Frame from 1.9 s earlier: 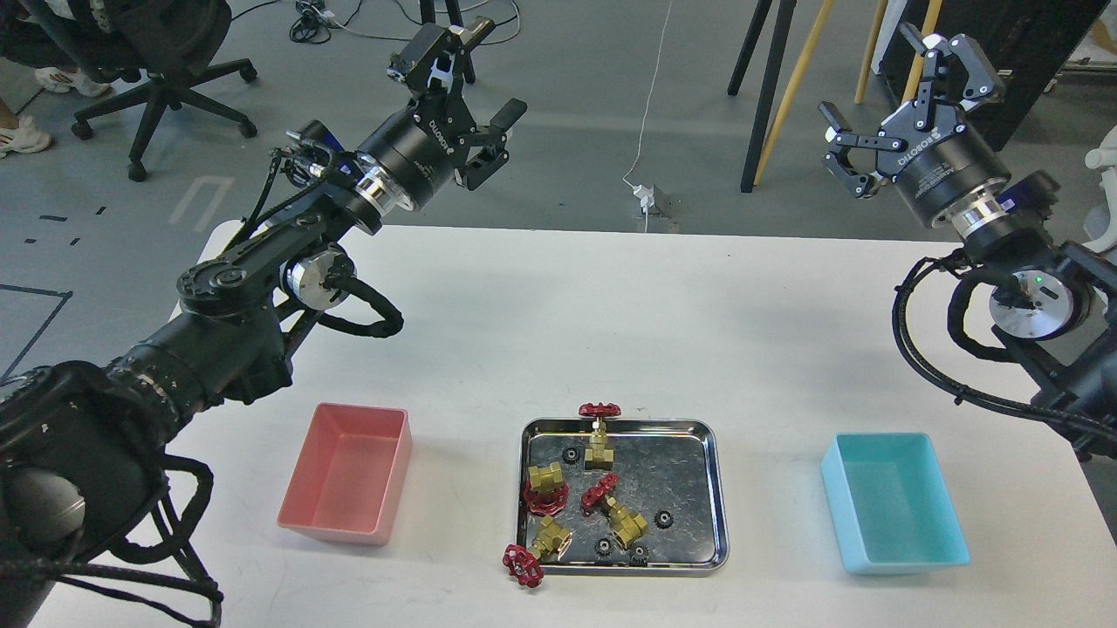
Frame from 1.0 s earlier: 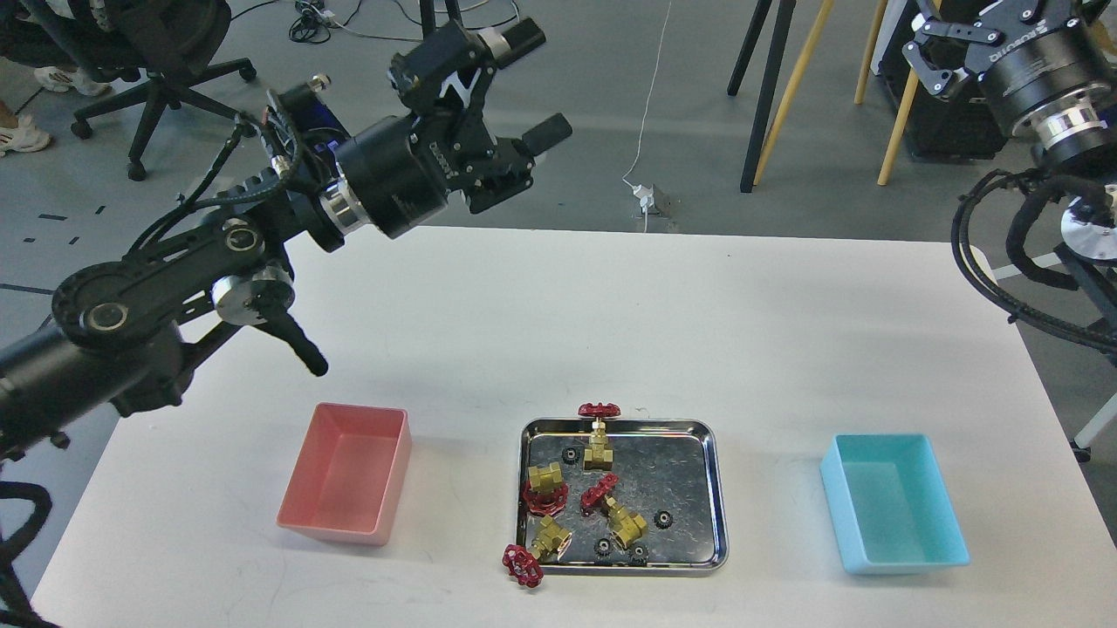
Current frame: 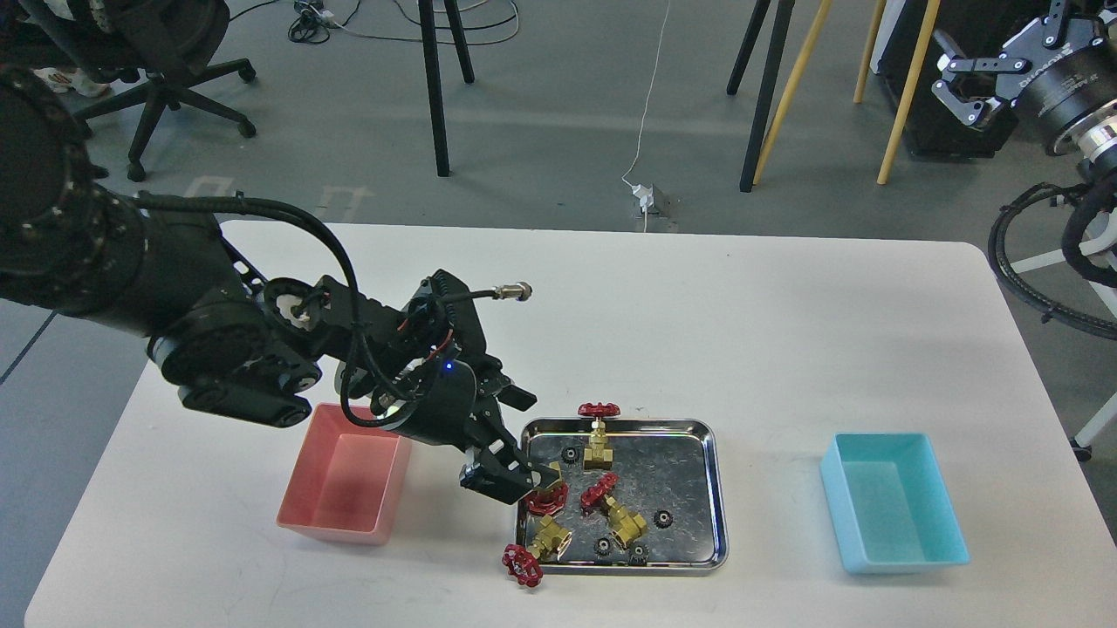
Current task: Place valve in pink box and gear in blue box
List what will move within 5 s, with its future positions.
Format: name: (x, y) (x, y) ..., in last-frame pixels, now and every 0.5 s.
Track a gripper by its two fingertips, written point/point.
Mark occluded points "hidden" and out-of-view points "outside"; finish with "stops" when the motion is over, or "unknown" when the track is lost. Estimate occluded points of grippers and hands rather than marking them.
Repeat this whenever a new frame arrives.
brass valve with red handwheel: (545, 488) (545, 488) (545, 488) (545, 488) (545, 488) (546, 488) (555, 466) (492, 414) (377, 411) (330, 440) (338, 457)
robot's left gripper: (537, 481)/(516, 412) (523, 497)/(506, 433) (522, 501)/(506, 448) (535, 499)/(521, 454) (542, 495)/(531, 464) (536, 489)/(531, 474) (545, 469)/(542, 462) (484, 400)/(480, 393) (334, 388)/(330, 383) (318, 451)/(313, 446) (322, 465)/(315, 457)
robot's right gripper: outside/(941, 25) outside/(940, 37) outside/(936, 50) outside/(933, 72) (1015, 11)/(932, 85) (1014, 18)/(931, 92) (1013, 24)/(931, 97) outside outside outside outside

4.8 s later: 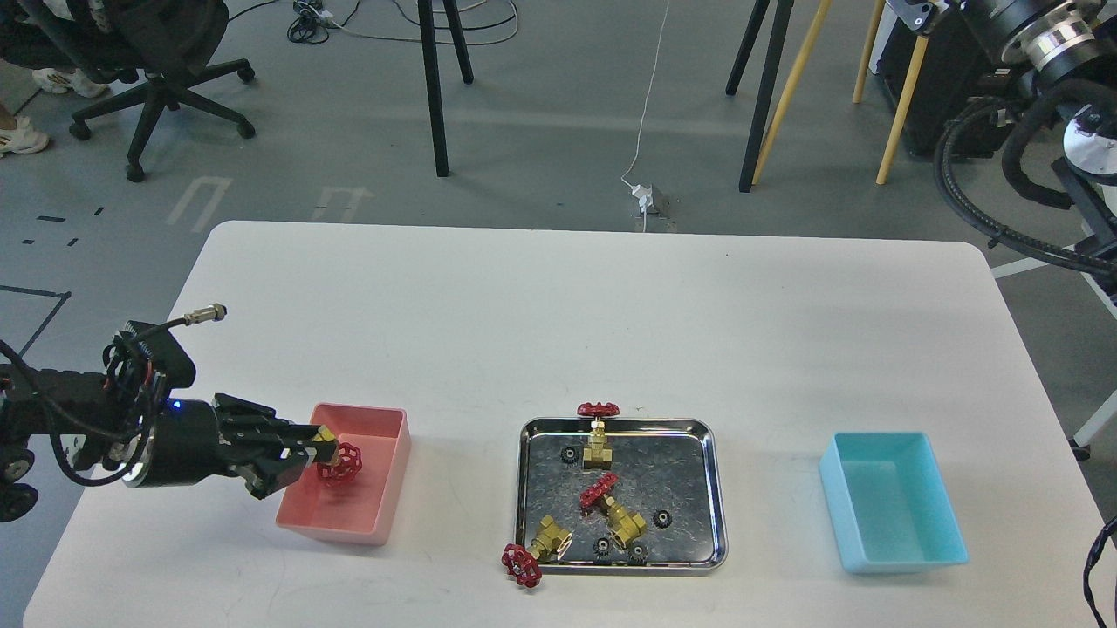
brass valve with red handwheel: (335, 454) (343, 462) (347, 474) (347, 483) stops
robot's left gripper: (318, 458)/(313, 452) (335, 476)/(325, 464) (338, 476)/(321, 454) (351, 389)/(325, 366) (505, 177)/(489, 206) (590, 102)/(605, 154) stops
robot's right gripper: outside outside outside outside/(789, 48) (658, 251)/(710, 267) (663, 450)/(705, 400) (703, 528)/(715, 477) (663, 539)/(670, 488) (672, 537)/(681, 489) (661, 534)/(668, 488) (661, 544)/(668, 501)

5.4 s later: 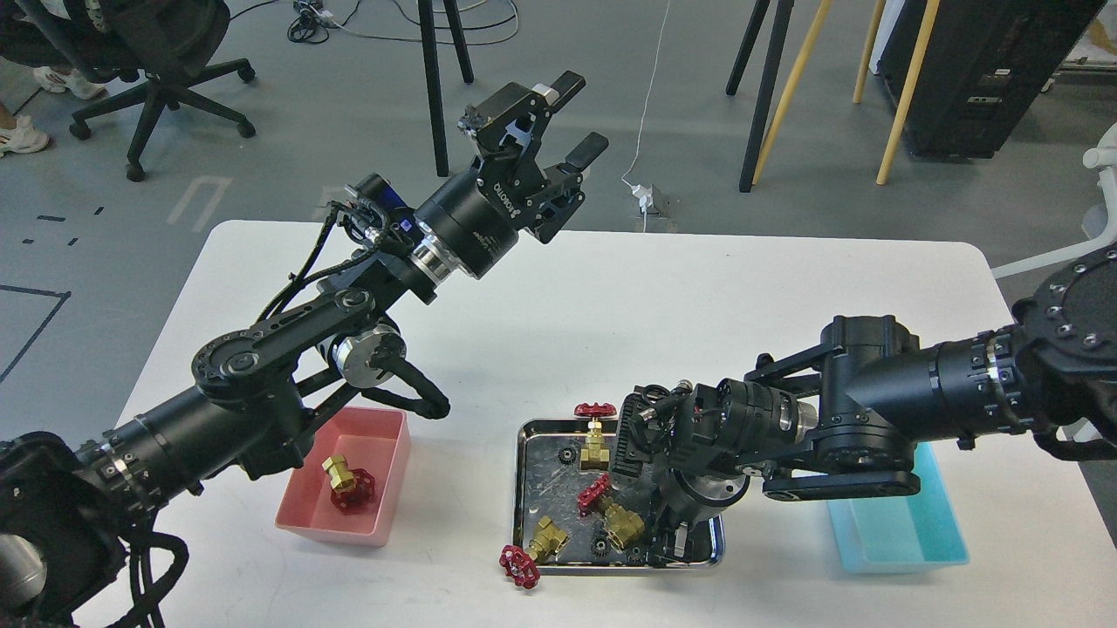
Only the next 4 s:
robot's left gripper: (585, 107)/(605, 162) (585, 107)/(605, 162) (584, 106)/(605, 162) (584, 106)/(605, 162) (584, 107)/(605, 163) (584, 106)/(604, 163) (583, 106)/(604, 162) (509, 85)/(534, 145) (364, 8)/(410, 75)
robot's right gripper: (651, 539)/(658, 496) (647, 536)/(652, 501) (650, 524)/(651, 513) (662, 508)/(663, 499) (687, 380)/(691, 372) (880, 432)/(885, 425) (907, 517)/(956, 464) (841, 255)/(895, 274) outside/(875, 50)

